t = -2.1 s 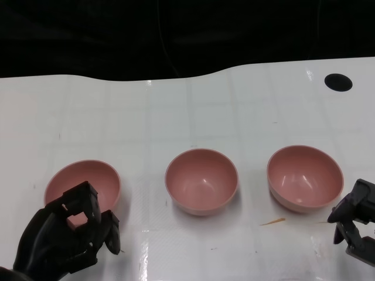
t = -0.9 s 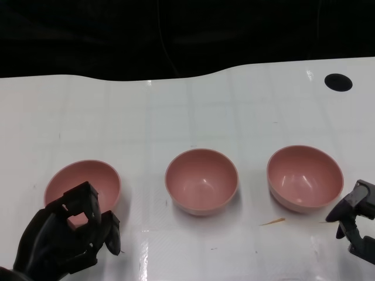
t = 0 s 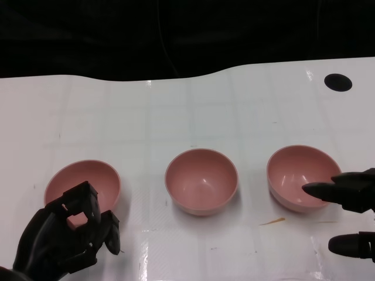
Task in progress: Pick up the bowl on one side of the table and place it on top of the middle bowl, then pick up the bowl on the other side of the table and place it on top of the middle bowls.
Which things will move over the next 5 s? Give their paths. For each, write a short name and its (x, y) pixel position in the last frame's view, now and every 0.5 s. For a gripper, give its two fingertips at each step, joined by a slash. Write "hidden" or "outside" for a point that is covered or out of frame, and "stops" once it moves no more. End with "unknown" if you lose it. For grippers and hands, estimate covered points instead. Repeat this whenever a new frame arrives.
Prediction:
right gripper: (329, 245)/(302, 187) (326, 251)/(296, 190) (318, 249)/(287, 191) (308, 245)/(277, 191) (307, 228)/(279, 176) (309, 227)/(283, 176) (308, 233)/(284, 184) (302, 231)/(279, 184) (298, 232)/(279, 186) (295, 229)/(279, 187) (295, 216)/(284, 190)

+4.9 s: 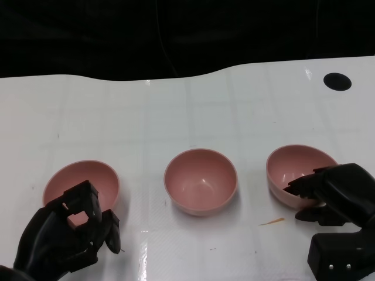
pink bowl: (304, 177) (299, 176) (293, 158) (278, 146) (247, 137) (209, 146) (199, 159) (200, 164) (203, 165) (209, 169) (207, 170)
right gripper: (295, 217)/(284, 189) (293, 215)/(287, 192) (289, 199)/(284, 177) (279, 190)/(271, 169) (253, 184)/(243, 166) (222, 194)/(209, 177) (212, 205)/(201, 189) (212, 209)/(202, 194) (216, 208)/(205, 193) (220, 211)/(209, 196) (218, 211)/(207, 197)

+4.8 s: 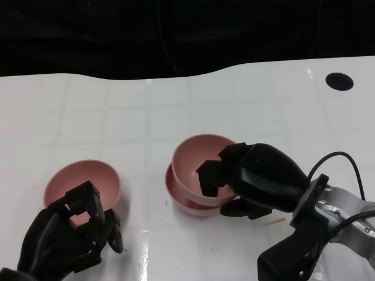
pink bowl: (209, 170) (203, 171) (201, 172) (202, 173) (200, 174) (200, 174) (203, 174) (205, 173) stops
right gripper: (220, 211)/(209, 196) (215, 211)/(204, 198) (213, 213)/(202, 199) (213, 213)/(202, 199) (212, 211)/(196, 196) (209, 208)/(189, 190) (207, 205)/(186, 185) (210, 203)/(189, 181) (216, 196)/(193, 170) (222, 192)/(199, 163) (252, 189)/(231, 153)

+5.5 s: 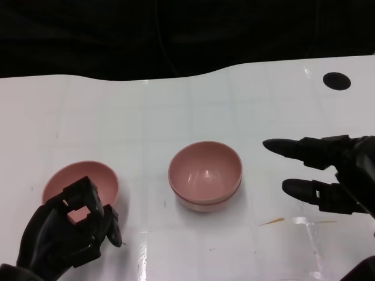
left gripper: (119, 246)/(102, 216) (118, 246)/(102, 215) (117, 245)/(102, 215) (111, 238)/(106, 213) (107, 235)/(110, 208) (105, 237)/(111, 197) (102, 238)/(113, 186) (102, 247)/(115, 184) (105, 244)/(114, 185) (110, 240)/(116, 184) (110, 240)/(117, 190)
right gripper: (282, 186)/(262, 143) (303, 193)/(286, 147) (321, 200)/(307, 156) (342, 213)/(331, 192) (354, 221)/(345, 213) (353, 221)/(344, 214) (352, 222)/(343, 215) (351, 223)/(340, 217) (349, 225)/(337, 219) stops

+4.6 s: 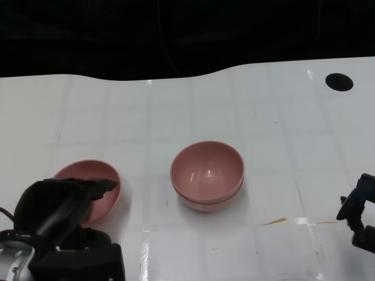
pink bowl: (83, 194) (83, 194) (84, 193) (88, 187) (93, 181) (97, 174) (98, 162) (120, 141) (149, 135) (178, 128) (196, 130)
left gripper: (111, 240)/(117, 184) (109, 240)/(117, 192) (108, 238)/(116, 198) (107, 230)/(111, 197) (105, 221)/(105, 195) (103, 212)/(101, 192) (99, 203)/(100, 181) (112, 182)/(117, 160) (136, 175)/(145, 155) (159, 169)/(173, 149) (175, 172)/(190, 150)

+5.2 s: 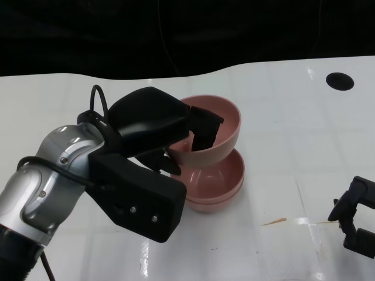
pink bowl: (202, 131) (204, 143) (211, 159) (211, 164) (210, 161) (210, 159) (212, 159) (215, 159) (212, 161) (211, 164) (212, 168)
left gripper: (180, 173)/(196, 151) (185, 182)/(198, 161) (191, 188)/(208, 173) (191, 191)/(210, 178) (192, 191)/(209, 177) (194, 193)/(210, 178) (196, 194)/(212, 181) (199, 197)/(214, 185) (200, 199)/(213, 183) (205, 200)/(217, 174) (209, 205)/(223, 174)

